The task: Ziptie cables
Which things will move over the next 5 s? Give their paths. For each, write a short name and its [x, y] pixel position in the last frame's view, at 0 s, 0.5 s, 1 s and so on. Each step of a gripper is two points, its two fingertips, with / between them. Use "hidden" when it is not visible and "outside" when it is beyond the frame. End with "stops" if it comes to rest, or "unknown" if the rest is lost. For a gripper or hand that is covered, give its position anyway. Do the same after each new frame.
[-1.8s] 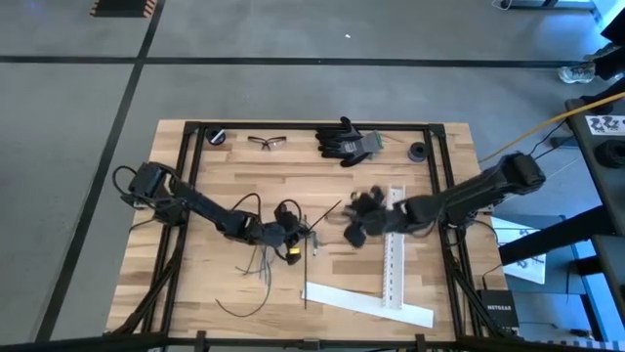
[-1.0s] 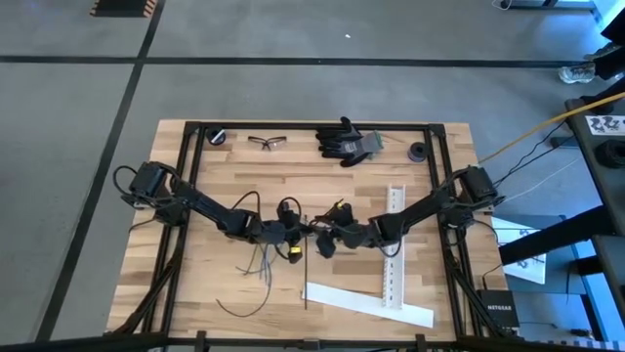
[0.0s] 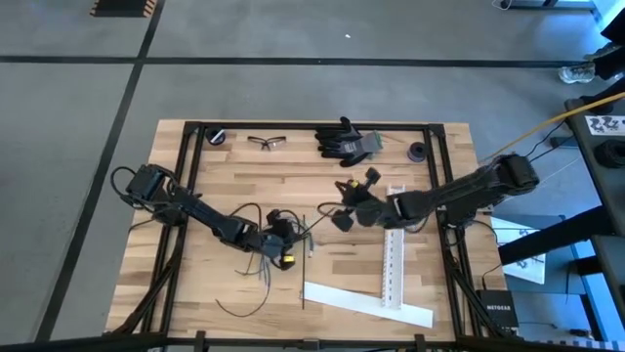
black zip tie: [316, 222] [317, 220] [317, 221] [317, 221] [315, 222] [318, 222] [324, 223] [325, 218] [327, 213] [330, 210] [325, 206]
robot's left gripper: [302, 237]/[303, 237] [308, 231]/[308, 231] [310, 231]/[310, 231] [311, 231]/[311, 231] [310, 233]/[311, 233] [304, 238]/[305, 238] [306, 236]/[306, 237] [304, 226]/[305, 238] [296, 227]/[294, 238] stops
robot's right gripper: [337, 184]/[337, 184] [329, 222]/[335, 215] [313, 229]/[319, 223] [312, 225]/[315, 220] [315, 216]/[315, 216] [349, 184]/[349, 184] [347, 191]/[351, 187] [344, 197]/[354, 184] [331, 223]/[340, 211] [327, 240]/[335, 226] [328, 240]/[335, 226]

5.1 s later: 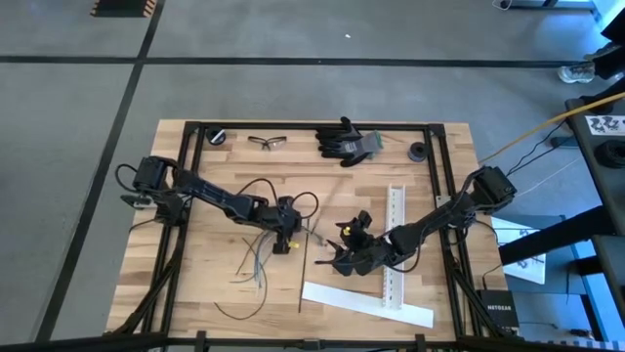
bundle of grey cables: [262, 265] [261, 251] stops
black zip tie: [323, 205] [306, 176] [305, 174] [307, 176] [308, 177] [309, 177] [314, 183] stops
black zip tie: [305, 265] [305, 265] [305, 265] [305, 265] [305, 265] [305, 264] [314, 284] [318, 282] [318, 282] [318, 282] [322, 266]
robot's left gripper: [299, 227]/[299, 227] [284, 199]/[284, 199] [282, 192]/[283, 198] [307, 210]/[311, 219] [307, 212]/[312, 220] [307, 217]/[309, 220] [314, 222]/[314, 222] [309, 227]/[309, 228] [309, 234]/[304, 242] stops

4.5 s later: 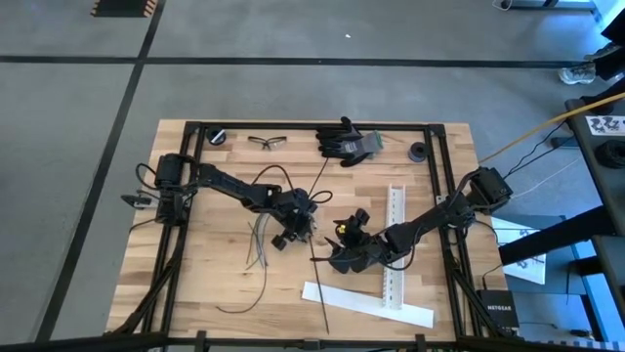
black zip tie: [318, 282] [322, 266] [326, 251] [329, 239] [329, 238] [328, 238] [328, 241] [330, 257] stops
robot's left gripper: [311, 236]/[306, 241] [307, 237]/[307, 238] [296, 232]/[296, 232] [294, 231]/[294, 231] [285, 235]/[285, 235] [286, 239]/[286, 245] [289, 240]/[289, 241] [291, 224]/[291, 224] [295, 235]/[295, 235] [302, 231]/[302, 231] [302, 232]/[302, 232]
robot's right gripper: [325, 238]/[333, 224] [325, 239]/[333, 225] [323, 253]/[325, 236] [326, 250]/[327, 233] [328, 248]/[329, 232] [327, 246]/[329, 230] [327, 244]/[329, 228] [320, 257]/[322, 240] [317, 257]/[319, 242] [313, 260]/[312, 249] [314, 256]/[313, 254]

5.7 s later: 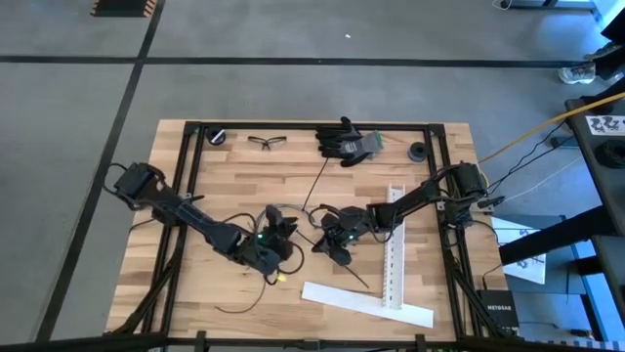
black zip tie: [331, 255] [331, 248] [324, 236] [324, 235] [327, 234] [328, 233] [330, 227] [334, 228] stops
robot's left gripper: [297, 217]/[297, 223] [277, 226]/[282, 233] [290, 224]/[293, 230] [294, 214]/[297, 218] [298, 216]/[300, 220] [294, 222]/[296, 226] [297, 213]/[300, 215] [302, 210]/[305, 212] [302, 200]/[305, 202] stops
robot's right gripper: [313, 251]/[313, 251] [309, 244]/[309, 244] [302, 230]/[302, 230] [302, 228]/[302, 228] [302, 226]/[302, 226] [306, 222]/[306, 222] [310, 213]/[310, 213] [313, 212]/[313, 212] stops

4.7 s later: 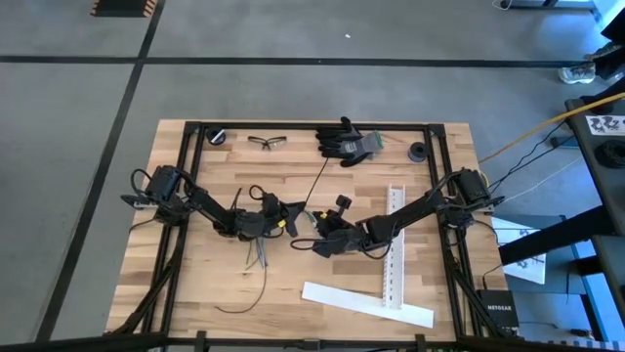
black zip tie: [334, 228] [336, 226] [337, 224] [337, 224] [337, 224] [337, 224] [343, 201] [345, 192] stops
robot's left gripper: [305, 203]/[305, 203] [302, 210]/[302, 210] [303, 210]/[307, 215] [304, 201]/[310, 203] [306, 198]/[308, 199] [308, 196]/[308, 196] [304, 193]/[305, 193] [314, 185]/[314, 185] [313, 174]/[316, 179] stops
robot's right gripper: [314, 213]/[314, 213] [317, 210]/[317, 210] [317, 209]/[317, 209] [318, 207]/[318, 207] [317, 208]/[317, 208] [319, 209]/[319, 209] [335, 182]/[335, 182] [332, 178]/[332, 178] [332, 177]/[332, 177] [330, 183]/[330, 183] [330, 178]/[330, 178]

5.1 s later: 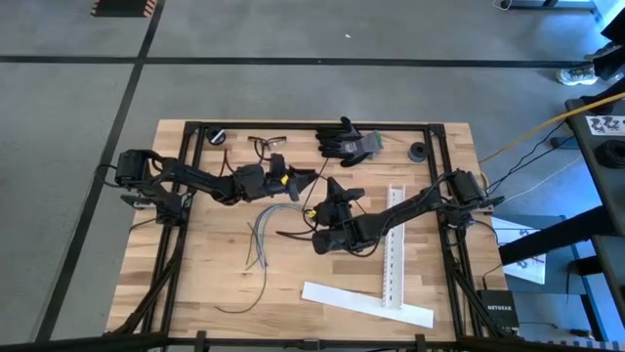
black zip tie: [343, 192] [335, 188] [331, 186] [328, 184] [334, 198] [332, 213] [326, 221] [320, 221] [319, 218] stops
robot's left gripper: [315, 171]/[317, 175] [313, 167]/[316, 170] [314, 167]/[315, 168] [315, 171]/[315, 171] [317, 187]/[317, 187] [312, 209]/[312, 209] [308, 219]/[308, 219] [308, 219]/[308, 219] [308, 208]/[308, 213] [287, 193]/[289, 204] [298, 196]/[299, 205]
robot's right gripper: [330, 178]/[330, 178] [326, 173]/[326, 173] [318, 173]/[318, 173] [312, 179]/[313, 178] [333, 207]/[335, 199] [347, 223]/[348, 214] [326, 227]/[325, 219] [322, 230]/[322, 228] [321, 223]/[321, 223] [317, 212]/[317, 212] [312, 212]/[312, 212]

